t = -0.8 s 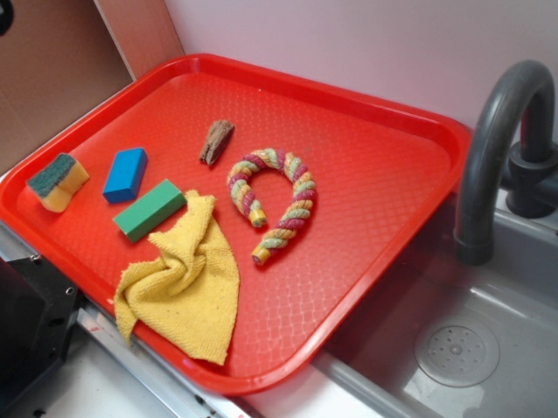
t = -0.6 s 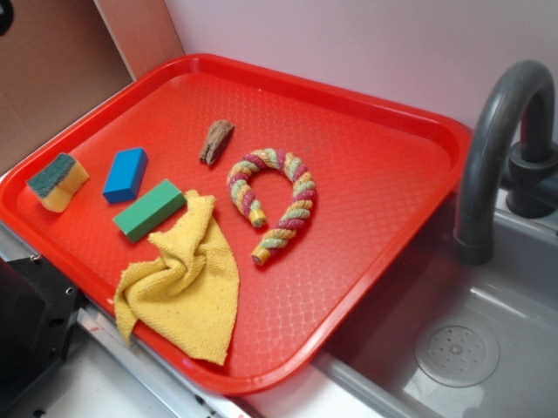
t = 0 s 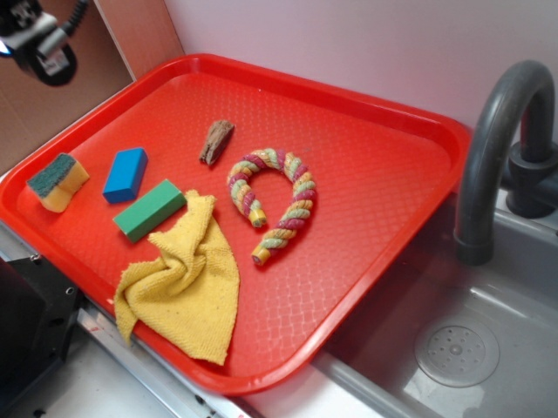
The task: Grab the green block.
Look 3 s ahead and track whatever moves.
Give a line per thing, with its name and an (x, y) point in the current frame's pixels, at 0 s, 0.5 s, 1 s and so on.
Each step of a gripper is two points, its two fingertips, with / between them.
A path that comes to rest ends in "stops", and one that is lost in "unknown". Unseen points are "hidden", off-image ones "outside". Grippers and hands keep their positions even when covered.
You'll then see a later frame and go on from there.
blue block: (126, 175) (126, 175) (126, 175) (123, 175) (112, 170) stops
robot's right gripper: (18, 51)/(60, 74) (72, 103)/(110, 134) (115, 162)/(154, 198) (143, 198)/(177, 235) (147, 208)/(177, 242) (151, 218)/(173, 244) (133, 146)/(162, 168)

